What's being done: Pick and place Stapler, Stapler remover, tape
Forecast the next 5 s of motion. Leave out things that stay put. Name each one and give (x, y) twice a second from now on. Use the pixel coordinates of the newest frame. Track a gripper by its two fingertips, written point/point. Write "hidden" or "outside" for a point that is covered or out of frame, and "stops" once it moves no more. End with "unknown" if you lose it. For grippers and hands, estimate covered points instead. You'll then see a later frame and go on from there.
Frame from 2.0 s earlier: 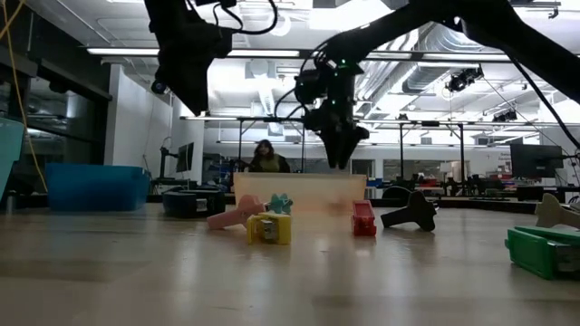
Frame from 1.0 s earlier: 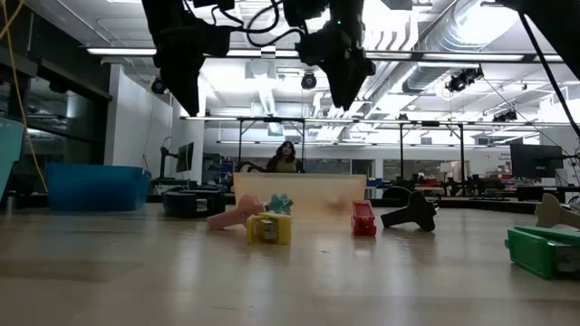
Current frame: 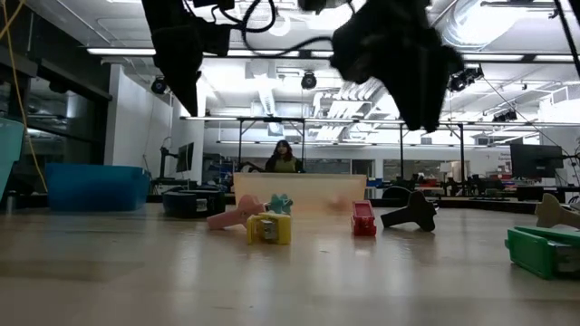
green stapler: (548, 252) (548, 252) (548, 252) (548, 252) (548, 252) (550, 252) (531, 248) (430, 182) (348, 138) (337, 150) (328, 171)
robot's left gripper: (195, 115)/(195, 113) (196, 115)/(196, 113) (196, 115)/(195, 112) (194, 115)/(194, 112) (192, 116)/(191, 113) (192, 116)/(191, 113) (219, 98)/(214, 89) (214, 98)/(208, 88) (210, 99)/(205, 91) (214, 101)/(213, 92) (215, 106)/(218, 100)
robot's right gripper: (421, 128)/(434, 130) (500, 128)/(536, 141) (504, 141)/(554, 159) (479, 182)/(535, 201) (497, 214)/(561, 232) (518, 249)/outside (521, 256)/(536, 260) (415, 179)/(424, 182) (331, 128)/(336, 131) (334, 147)/(337, 149) (330, 174)/(332, 175)

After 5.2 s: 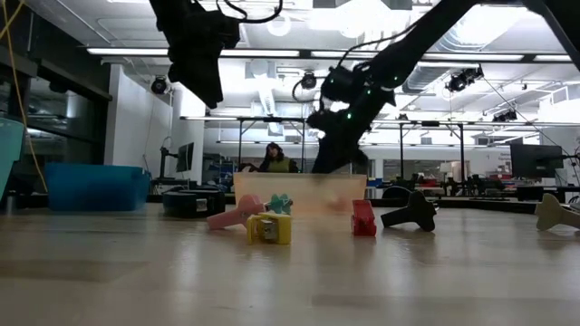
green stapler: (320, 179) (324, 191) hidden hidden hidden hidden hidden hidden hidden hidden hidden
robot's left gripper: (214, 107)/(219, 102) (214, 107)/(220, 102) (213, 107)/(219, 102) (210, 108)/(215, 103) (211, 108)/(214, 103) (212, 108)/(215, 103) (211, 108)/(213, 103) (210, 108)/(213, 103) (207, 109)/(209, 104) stops
robot's right gripper: (316, 175)/(318, 176) (319, 184)/(323, 186) (318, 184)/(326, 188) (328, 141)/(332, 148) (327, 113)/(334, 125) (341, 106)/(356, 118) (376, 142)/(399, 152) (362, 165)/(402, 180) (355, 213)/(401, 227) (365, 227)/(399, 235) (386, 228)/(397, 230)

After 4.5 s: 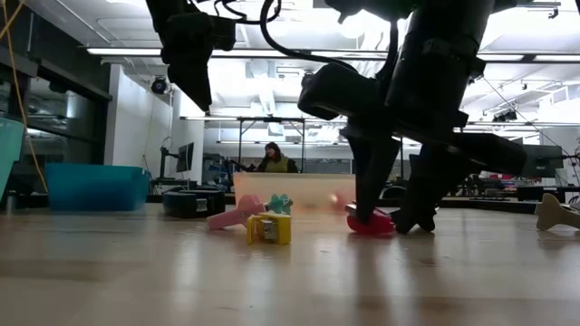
red stapler: (369, 220) (370, 219) (371, 219) (371, 219) (364, 215) (352, 208) (338, 189) (318, 150) (317, 146) (325, 173) (331, 191)
robot's left gripper: (206, 110)/(208, 105) (206, 110)/(208, 105) (205, 110)/(207, 105) (205, 110)/(207, 105) (206, 110)/(208, 105) (206, 110)/(208, 105) (206, 110)/(208, 105) (207, 110)/(209, 105) (215, 107)/(220, 102) (222, 104)/(229, 98) (222, 105)/(230, 99)
robot's right gripper: (365, 227)/(399, 235) (386, 228)/(397, 230) (383, 227)/(399, 231) (356, 221)/(368, 223) (366, 224)/(375, 225) (369, 224)/(373, 225) (314, 179)/(318, 183) (319, 152)/(320, 154) (317, 150)/(319, 151) (320, 173)/(323, 174) (325, 179)/(330, 181)

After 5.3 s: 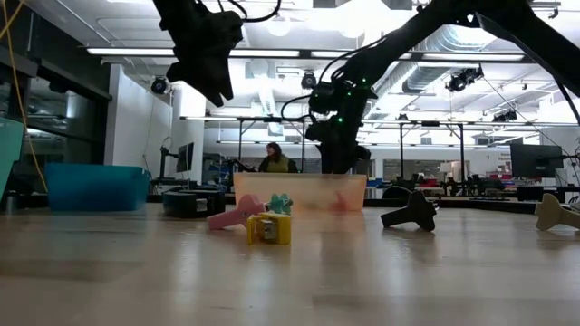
beige staple remover: (558, 213) (558, 213) (558, 213) (558, 213) (558, 213) (558, 213) (558, 213) (558, 213) (558, 213) (558, 213) (548, 205)
robot's right gripper: (327, 180)/(335, 182) (322, 164)/(331, 169) (309, 91)/(314, 100) (272, 37)/(276, 54) (315, 73)/(323, 92) (419, 117)/(434, 141) (511, 135)/(544, 162) outside outside (576, 234)/outside (552, 230)/(578, 236)

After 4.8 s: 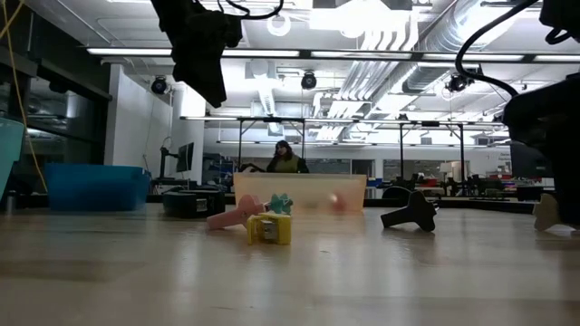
beige staple remover: (557, 213) (533, 193) (510, 172) (486, 152) (426, 103) (367, 55) (321, 27) (307, 30) (301, 27) (295, 25) (291, 31)
robot's left gripper: (219, 106)/(223, 101) (219, 106)/(223, 101) (221, 105)/(226, 100) (245, 89)/(248, 81) (293, 34)/(294, 20) (303, 12)/outside (303, 11)/outside (297, 27)/(297, 14) (298, 31)/(297, 11) (298, 29)/(297, 12) (294, 26)/(293, 20)
robot's right gripper: (560, 232)/outside (547, 229)/(572, 234) (558, 231)/(568, 233) (484, 161)/(488, 169) (369, 42)/(369, 55) (342, 34)/(343, 44) (323, 38)/(322, 45) (311, 38)/(311, 44) (308, 39)/(308, 44) (300, 31)/(300, 37) (296, 38)/(296, 44)

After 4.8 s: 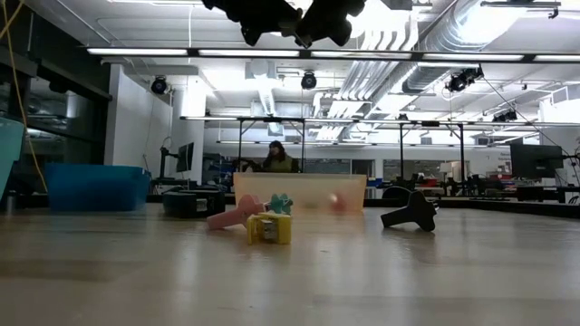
beige staple remover: (294, 27) (288, 36) (262, 46) (153, 59) (54, 43) hidden hidden hidden hidden hidden hidden
robot's left gripper: (297, 23)/(296, 16) (293, 28)/(292, 22) (281, 46)/(281, 41) (184, 66)/(182, 56) (23, 28)/(13, 12) outside outside outside outside outside (58, 86)/(79, 49)
robot's right gripper: (299, 36)/(299, 42) (295, 38)/(295, 44) (312, 42)/(313, 53) (338, 59)/(339, 67) (339, 65)/(340, 72) (346, 76)/(346, 81) (341, 78)/(340, 82) (342, 79)/(341, 83) (349, 84)/(347, 88) (377, 91)/(373, 97) (422, 128)/(416, 137)

